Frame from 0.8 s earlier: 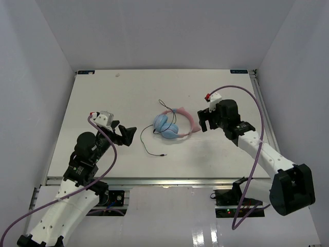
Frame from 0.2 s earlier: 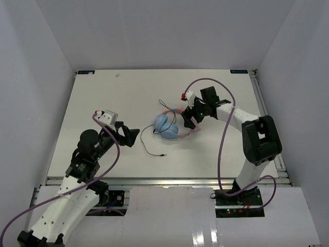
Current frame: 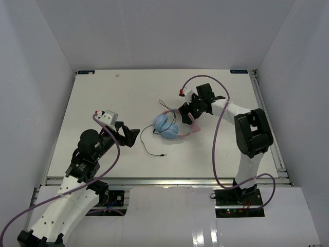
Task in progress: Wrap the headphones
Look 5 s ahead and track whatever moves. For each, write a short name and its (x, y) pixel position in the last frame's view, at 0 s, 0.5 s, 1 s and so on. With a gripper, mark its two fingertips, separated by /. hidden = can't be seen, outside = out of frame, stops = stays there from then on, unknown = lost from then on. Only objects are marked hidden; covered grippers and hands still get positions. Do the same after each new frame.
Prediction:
pink and blue cat-ear headphones: (175, 124) (181, 127) (191, 130) (192, 123) (194, 108) (193, 88) (194, 107) (194, 129) (193, 139) (193, 125) (192, 110)
thin black headphone cable: (158, 129) (160, 131) (166, 135) (170, 132) (175, 123) (182, 115) (177, 126) (176, 138) (183, 141) (185, 130) (185, 115)
robot's left gripper: (124, 122)/(139, 129) (135, 125)/(148, 133) (147, 118)/(156, 133) (164, 122)/(170, 138) (181, 133)/(181, 134) (197, 134)/(197, 134) (188, 133)/(188, 133) (174, 121)/(175, 123) (157, 115)/(159, 117) (160, 130)/(169, 141) (176, 133)/(176, 133)
robot's right gripper: (182, 121)/(191, 111) (187, 119)/(187, 118) (208, 99)/(209, 97) (202, 104)/(203, 103) (208, 88)/(208, 87) (216, 81)/(217, 81) (218, 97)/(219, 97) (202, 111)/(203, 110) (198, 121)/(198, 120) (202, 104)/(203, 102) (202, 100)/(202, 99)

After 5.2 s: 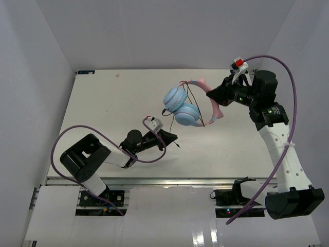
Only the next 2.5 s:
pink and blue cat-ear headphones: (191, 104) (189, 110) (193, 122) (183, 146) stops
thin black headphone cable: (185, 109) (186, 114) (189, 123) (180, 146) stops
robot's left gripper: (178, 137)/(178, 137) (199, 134)/(199, 134) (194, 134)/(194, 134) (182, 131)/(185, 136) (174, 131)/(179, 141) (164, 118)/(176, 132)
robot's right gripper: (207, 92)/(208, 92) (209, 106)/(211, 105) (204, 112)/(205, 111) (194, 130)/(195, 129) (194, 136)/(196, 135) (199, 127)/(210, 120)

